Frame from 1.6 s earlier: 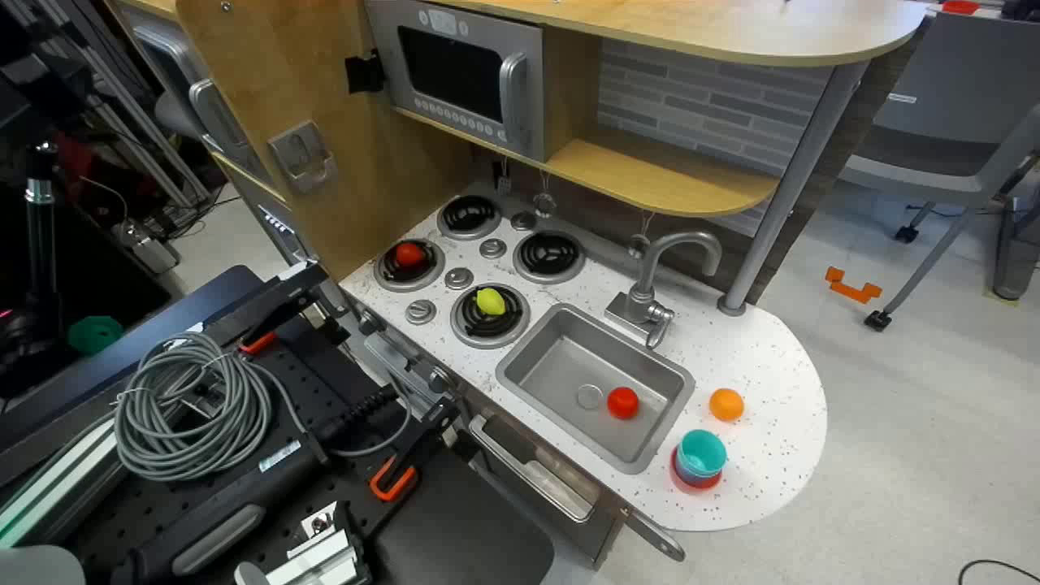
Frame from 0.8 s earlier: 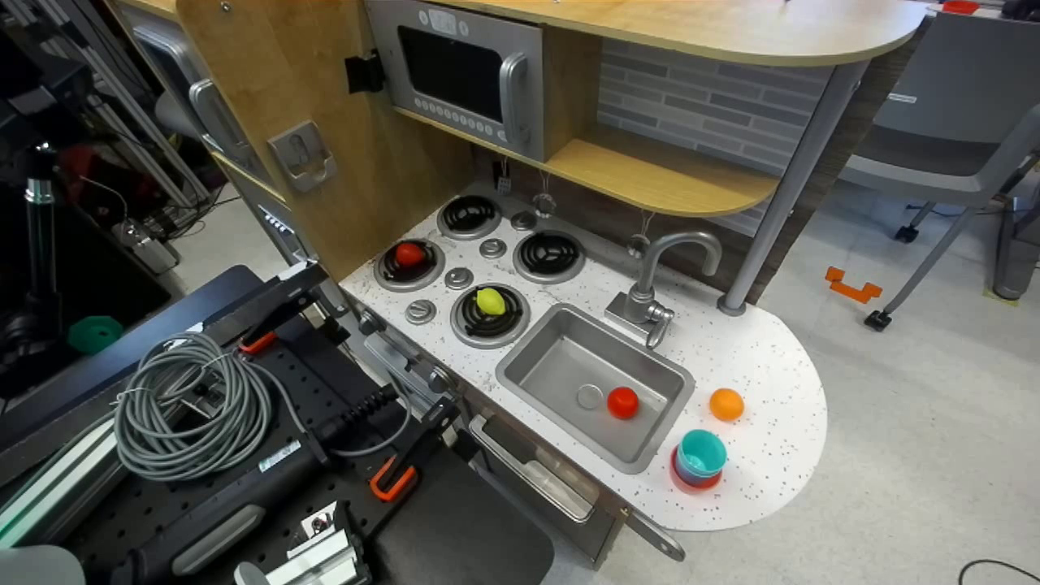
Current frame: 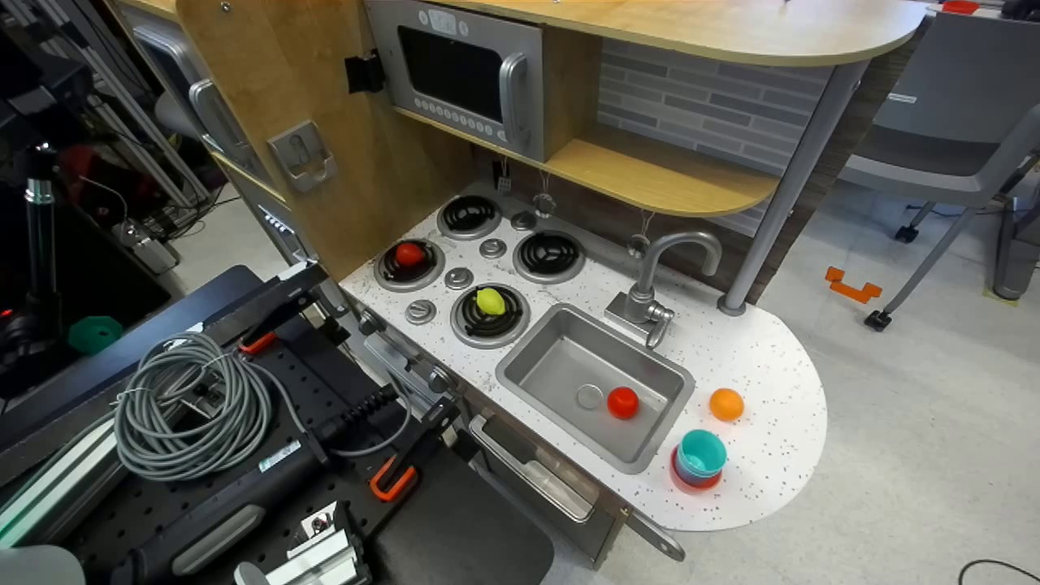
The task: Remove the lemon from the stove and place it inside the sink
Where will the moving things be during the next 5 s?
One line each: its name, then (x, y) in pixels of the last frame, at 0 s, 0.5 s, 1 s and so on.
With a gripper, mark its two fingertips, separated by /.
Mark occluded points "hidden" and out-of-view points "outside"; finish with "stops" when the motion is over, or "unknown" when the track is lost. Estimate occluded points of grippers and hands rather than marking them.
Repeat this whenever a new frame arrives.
gripper: (77, 140)/(28, 91) (82, 123)/(32, 74) (211, 95)/(159, 51) (366, 94)/(317, 58) (455, 140)/(408, 118) (479, 206)/(435, 182) (488, 258)/(448, 234) (501, 290)/(463, 268) (513, 305)/(475, 285) (512, 310)/(475, 291) (513, 312)/(476, 295)

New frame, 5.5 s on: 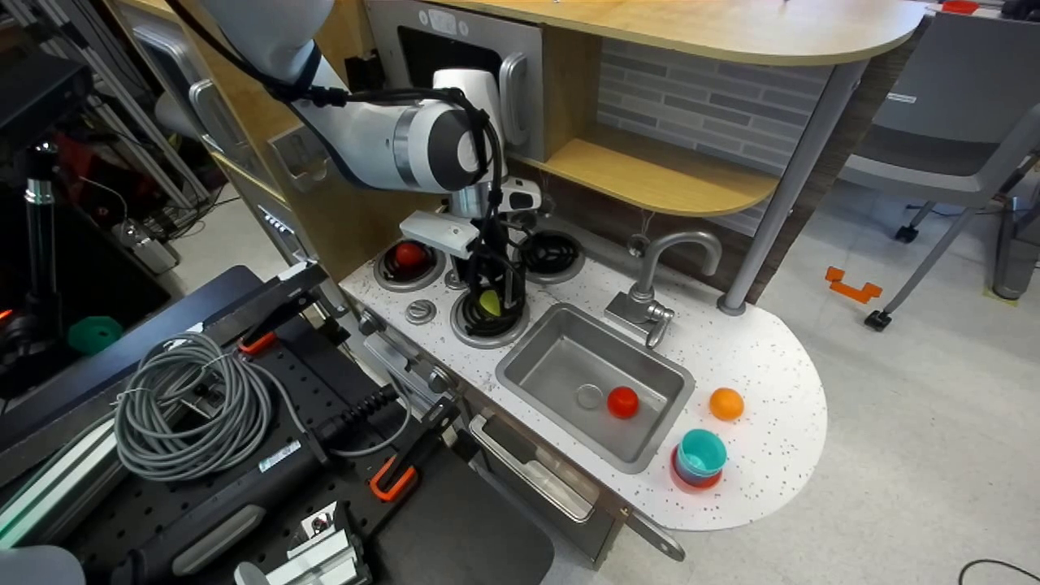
yellow lemon: (491, 302) (491, 305) (500, 305) (516, 309) (546, 324) (562, 327) (565, 336) (564, 354) (565, 374) (569, 382) (576, 380)
gripper: (509, 317)/(481, 305) (505, 317)/(485, 309) (503, 311)/(482, 302) (535, 321)/(513, 309) (564, 340)/(540, 325) (584, 337)/(560, 321) (584, 346)/(561, 330) (582, 364)/(559, 348) (581, 384)/(559, 369) (583, 391)/(562, 379) (591, 389)/(564, 373)

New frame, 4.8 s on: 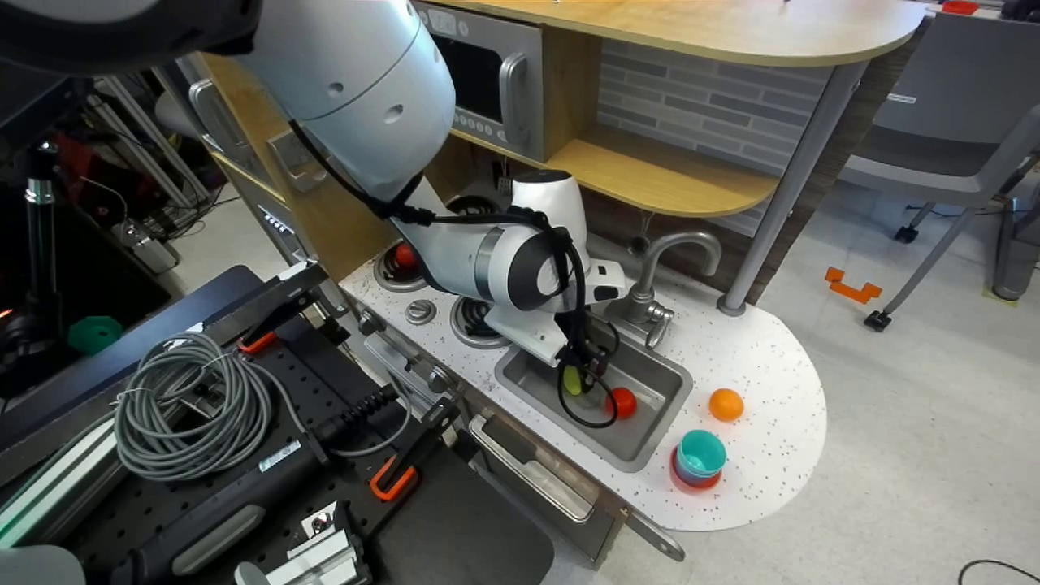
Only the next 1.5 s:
gripper: (588, 388)/(567, 375) (598, 396)/(559, 372) (590, 393)/(546, 367) (550, 388)/(502, 359)

